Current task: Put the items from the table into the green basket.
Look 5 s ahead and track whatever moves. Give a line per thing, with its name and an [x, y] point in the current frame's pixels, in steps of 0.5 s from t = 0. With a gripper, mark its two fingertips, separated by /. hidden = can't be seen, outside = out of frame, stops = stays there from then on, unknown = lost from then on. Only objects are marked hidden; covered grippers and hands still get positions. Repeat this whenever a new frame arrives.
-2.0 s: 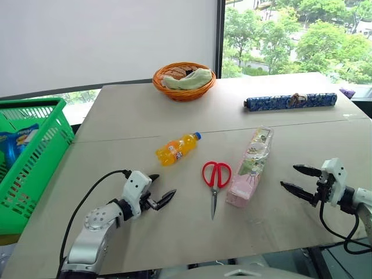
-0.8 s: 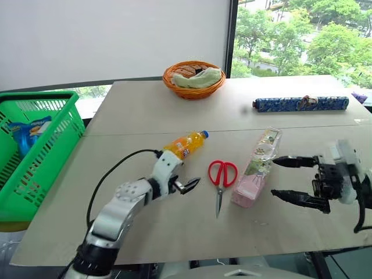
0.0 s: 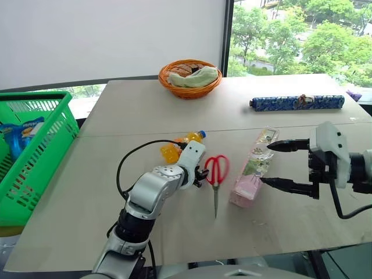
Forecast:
red-handled scissors: [216, 179] [218, 171] [202, 134] [156, 85] [135, 102] [147, 99] [151, 97] [152, 100] [150, 103] stops
orange soda bottle: [182, 147] [182, 147] [182, 146] [180, 146] [171, 149] [179, 146] [181, 145] [180, 144] [181, 148] [183, 144] [184, 139]
long pink package: [254, 167] [254, 167] [254, 167] [253, 167] [243, 164] [250, 165] stops
left gripper: [201, 164]/[209, 171] [210, 156]/[213, 178] [192, 118]/[197, 135] [151, 69]/[159, 78] [190, 127]/[205, 135] [152, 133]/[164, 146] [169, 134]/[179, 146] [171, 137]/[181, 148] [172, 142]/[182, 158] [174, 144]/[185, 161] [178, 137]/[189, 151]
right gripper: [267, 146]/[260, 178] [268, 145]/[261, 176] [268, 132]/[257, 162] [265, 112]/[250, 139] [270, 123]/[255, 148] [268, 133]/[254, 158] [264, 140]/[251, 165] [263, 141]/[250, 165] stops

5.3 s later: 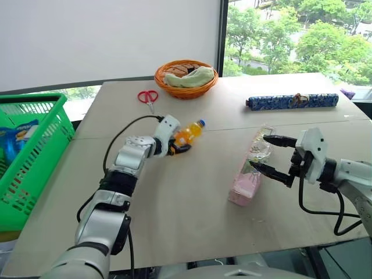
red-handled scissors: [149, 100] [153, 96] [153, 95] [149, 97] [135, 103] [115, 112] [106, 114] [108, 109] [137, 99] [154, 95] [151, 95]
long pink package: [252, 166] [256, 166] [256, 167] [252, 166] [243, 164] [232, 162] [194, 139] [111, 83] [40, 91] [12, 120] hidden
left gripper: [180, 134]/[191, 146] outside outside outside [228, 134]/[241, 150] [228, 145]/[234, 157] [197, 136]/[196, 149] [114, 87]/[125, 102] [38, 87]/[55, 100] [5, 103]/[18, 112] [25, 58]/[50, 59]
right gripper: [263, 137]/[249, 162] [245, 126]/[238, 155] [252, 129]/[246, 158] [278, 144]/[268, 167] [303, 161]/[289, 179] [313, 170]/[294, 187] [298, 161]/[279, 179] [255, 130]/[240, 153] [225, 110]/[213, 136] [216, 106]/[205, 132] [219, 108]/[207, 134]

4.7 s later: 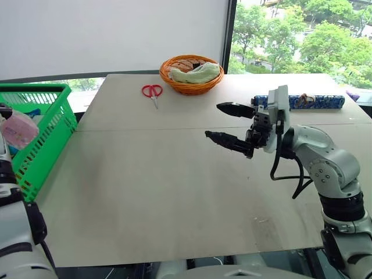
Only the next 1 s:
long pink package: [10, 125] hidden [6, 163]
left gripper: [3, 105]/[12, 112] [40, 27]/[74, 24] [151, 153]/[169, 163]
right gripper: [216, 106]/[205, 133] [220, 109]/[209, 135] [253, 147]/[240, 163]

